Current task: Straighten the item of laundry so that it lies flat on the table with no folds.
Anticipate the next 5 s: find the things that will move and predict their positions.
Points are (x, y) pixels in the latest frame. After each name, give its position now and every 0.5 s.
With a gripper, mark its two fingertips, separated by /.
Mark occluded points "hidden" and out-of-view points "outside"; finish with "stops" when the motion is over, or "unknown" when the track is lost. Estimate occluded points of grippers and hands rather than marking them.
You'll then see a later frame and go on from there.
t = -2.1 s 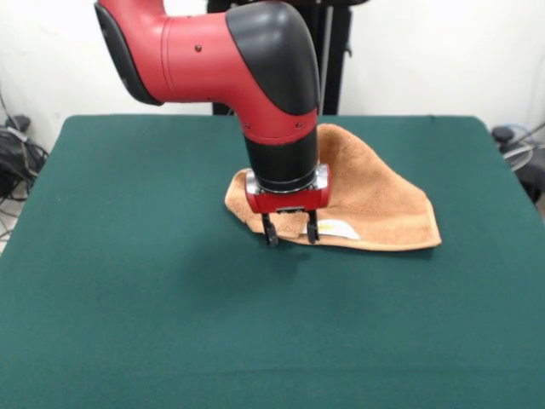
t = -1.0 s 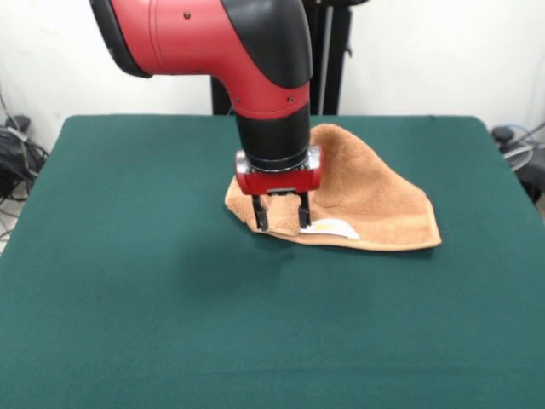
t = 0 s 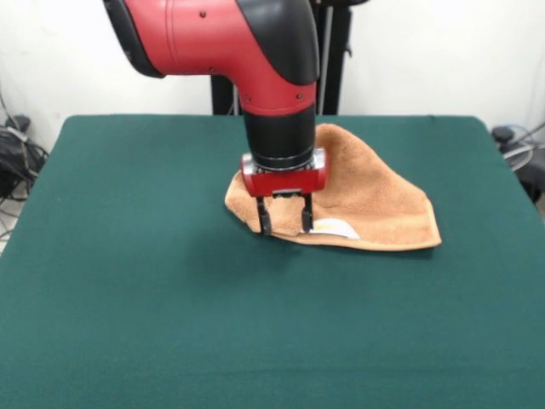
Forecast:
gripper: (304, 231)/(273, 234) (315, 226)/(285, 230) (309, 223)/(296, 225) (306, 223)/(306, 223) (317, 220)/(287, 223) (315, 219)/(285, 223) (317, 220)/(288, 224) (319, 227)/(290, 231) (305, 229)/(293, 231) (298, 230)/(297, 230) (297, 226)/(297, 226)

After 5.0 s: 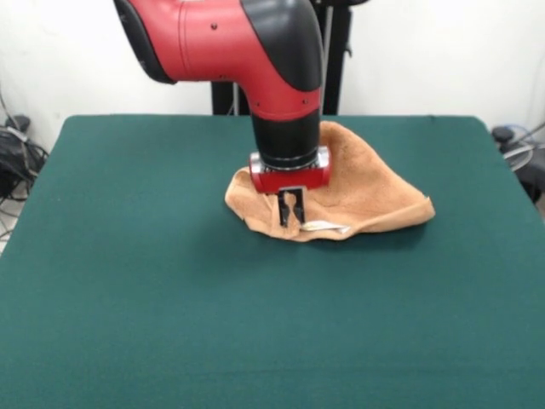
orange towel: (328, 188) (328, 176) (325, 172) (328, 182) stops
gripper: (297, 226)/(297, 226) (291, 198)/(290, 198) (287, 192)/(285, 192) (311, 192)/(282, 196) (297, 194)/(297, 194) (297, 194)/(297, 194) (297, 191)/(297, 191) (298, 185)/(298, 185) (300, 187)/(300, 187) (301, 176)/(301, 176) (304, 161)/(304, 161)

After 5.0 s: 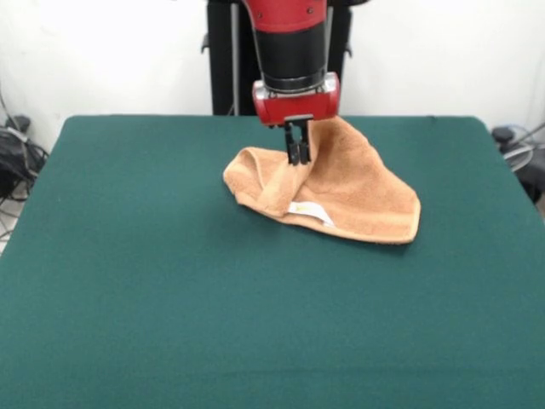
gripper: (304, 161)/(304, 161) (315, 171)/(315, 171) (325, 175)/(325, 175) (333, 174)/(320, 177) (340, 173)/(314, 178) (335, 171)/(307, 176) (326, 161)/(296, 165) (306, 161)/(276, 164) (297, 164)/(268, 168) (312, 167)/(284, 171) (312, 167)/(285, 172)

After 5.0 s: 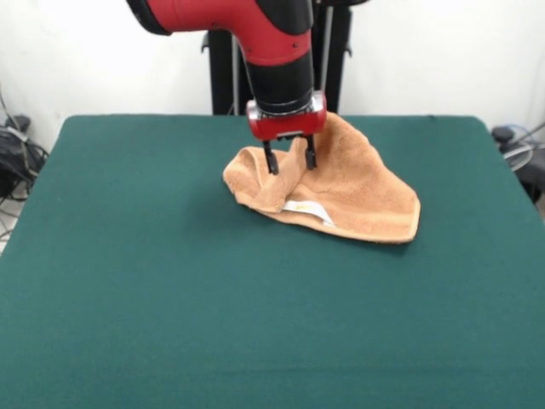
orange towel: (328, 182) (328, 182) (328, 182) (328, 182) (328, 182) (328, 182) (328, 182) (328, 181) (327, 181) (323, 181) (317, 184)
gripper: (311, 168)/(284, 172) (304, 171)/(276, 175) (304, 171)/(276, 175) (306, 182)/(279, 187) (307, 189)/(281, 194) (307, 189)/(281, 194) (307, 189)/(281, 194) (289, 192)/(289, 193) (289, 191)/(289, 191) (276, 183)/(275, 183) (270, 181)/(270, 181)

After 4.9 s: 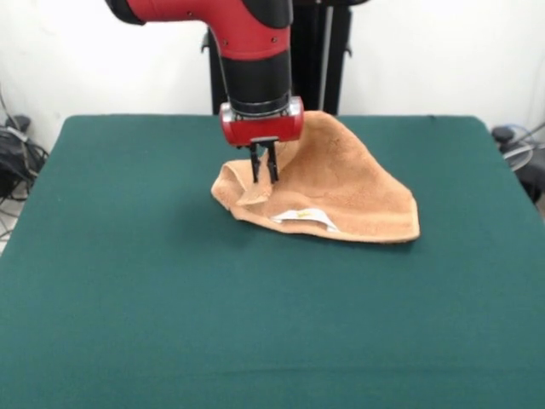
orange towel: (318, 183) (314, 185) (314, 185) (307, 183) (302, 182) (302, 181) (306, 177) (311, 169) (313, 168) (315, 174) (317, 177)
gripper: (271, 182)/(271, 182) (272, 178)/(272, 178) (275, 174)/(275, 174) (253, 162)/(252, 162) (222, 142)/(221, 142) (224, 142)/(224, 142) (244, 138)/(244, 138) (270, 111)/(270, 111) (278, 102)/(272, 103) (289, 105)/(260, 107) (291, 100)/(262, 102)

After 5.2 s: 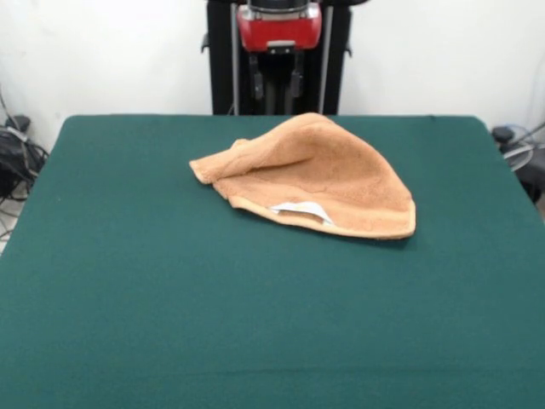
gripper: (296, 94)/(267, 96) (317, 86)/(288, 88) (334, 75)/(303, 77) (324, 103)/(293, 105) (322, 124)/(292, 127) (306, 117)/(278, 120) (280, 106)/(255, 109) (287, 101)/(265, 105) (295, 103)/(274, 107) (277, 90)/(254, 94) (266, 52)/(242, 54)

